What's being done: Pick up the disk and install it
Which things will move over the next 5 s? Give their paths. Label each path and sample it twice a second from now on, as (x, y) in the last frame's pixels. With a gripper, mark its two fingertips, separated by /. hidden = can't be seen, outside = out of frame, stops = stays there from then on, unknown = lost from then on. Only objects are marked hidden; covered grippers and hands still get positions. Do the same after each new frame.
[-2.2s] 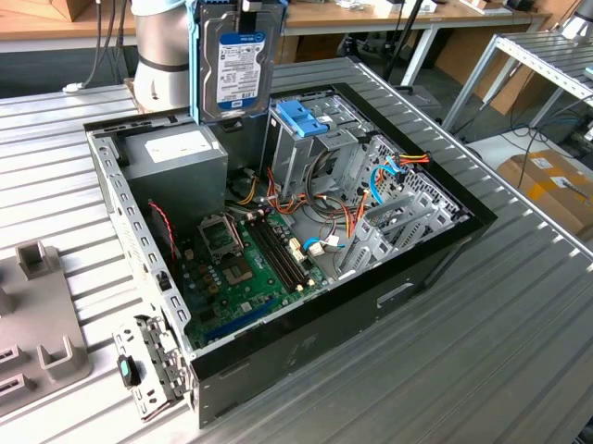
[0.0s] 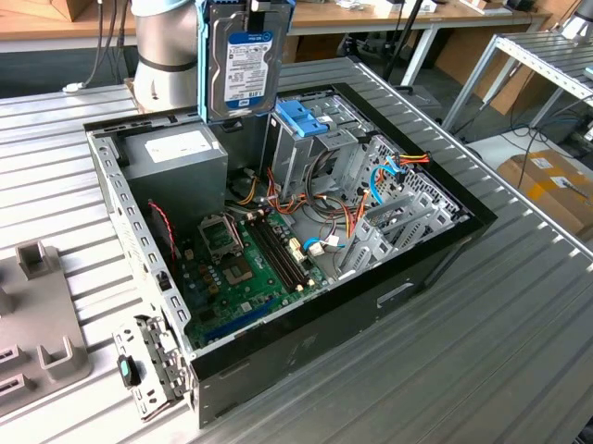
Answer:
hard disk in blue caddy: (244, 59) (248, 58) (251, 57) (254, 57) (256, 57) (256, 57) (256, 57) (259, 57) (262, 56) stops
black robot gripper: (255, 31)/(251, 25) (260, 31)/(256, 25) (264, 31)/(260, 24) (266, 31)/(262, 24) (268, 31)/(263, 24) (268, 31)/(263, 24) (268, 31)/(263, 24) (271, 31)/(267, 24) (275, 30)/(270, 24) stops

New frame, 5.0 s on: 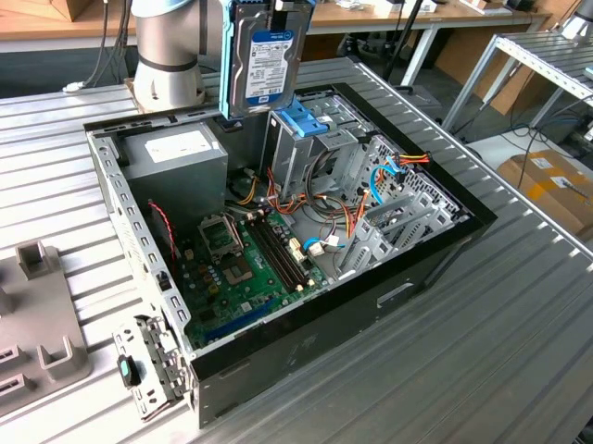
hard disk in blue caddy: (264, 56) (266, 56) (268, 55) (270, 55) (272, 55) (274, 55) (275, 55) (277, 55) stops
black robot gripper: (277, 30)/(272, 23) (279, 30)/(275, 23) (281, 30)/(277, 23) (283, 30)/(278, 23) (285, 30)/(280, 23) (286, 30)/(282, 23) (288, 30)/(284, 23) (290, 30)/(285, 23) (291, 30)/(286, 23) stops

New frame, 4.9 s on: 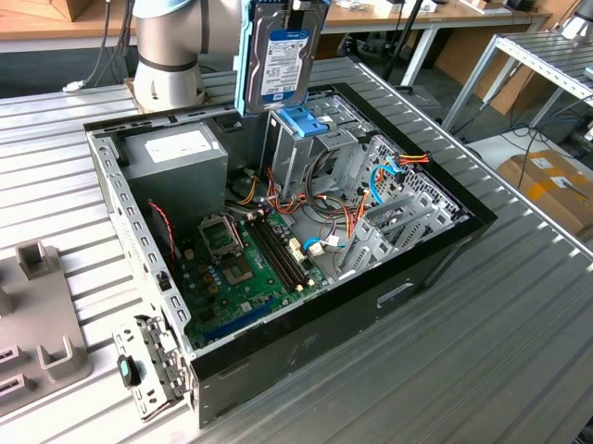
hard disk in blue caddy: (280, 55) (285, 54) (291, 53) (298, 53) (305, 53) (312, 52) (318, 52) (318, 52) (319, 52) stops
black robot gripper: (294, 29)/(288, 23) (299, 29)/(293, 23) (305, 29)/(300, 22) (313, 28)/(307, 22) (321, 28)/(314, 22) (328, 28)/(322, 21) (335, 28)/(328, 21) (335, 28)/(329, 21) (336, 28)/(329, 21) stops

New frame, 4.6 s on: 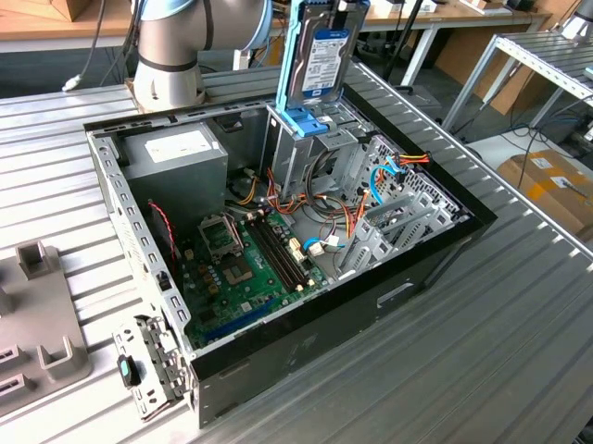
hard disk in blue caddy: (321, 54) (323, 55) (325, 57) (326, 58) (328, 60) (331, 62) (333, 64) (335, 66) (337, 68) stops
black robot gripper: (337, 30)/(331, 23) (339, 31)/(333, 25) (341, 33)/(335, 26) (343, 34)/(337, 27) (346, 36)/(340, 30) (349, 38)/(342, 32) (351, 40)/(344, 33) (353, 42)/(346, 35) (355, 44)/(348, 37) (358, 46)/(351, 40) (359, 47)/(352, 41)

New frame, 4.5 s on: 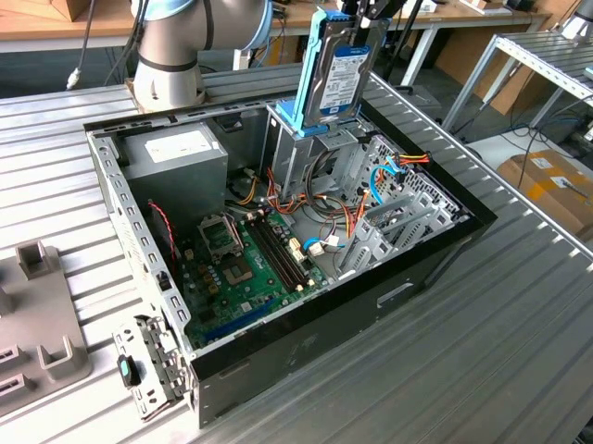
hard disk in blue caddy: (339, 70) (340, 71) (341, 72) (342, 73) (343, 74) (344, 75) (345, 75) (346, 76) (347, 77) stops
black robot gripper: (358, 46)/(351, 40) (359, 47)/(352, 41) (360, 48)/(353, 41) (361, 49)/(354, 42) (363, 50)/(355, 43) (364, 51)/(356, 44) (365, 51)/(357, 45) (366, 52)/(358, 46) (367, 53)/(360, 46) stops

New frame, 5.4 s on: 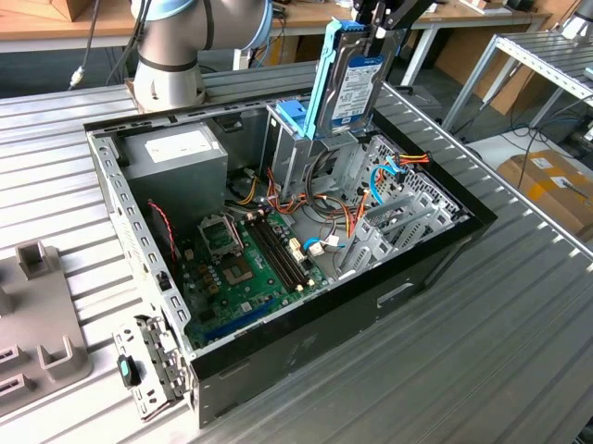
hard disk in blue caddy: (352, 80) (354, 78) (356, 76) (359, 76) (362, 76) (365, 77) (369, 77) (371, 79) (374, 81) stops
black robot gripper: (372, 56)/(365, 50) (374, 53)/(367, 46) (377, 51)/(369, 44) (380, 51)/(372, 45) (384, 51)/(376, 45) (387, 52)/(379, 45) (391, 52)/(383, 45) (394, 53)/(386, 47) (397, 55)/(389, 49) stops

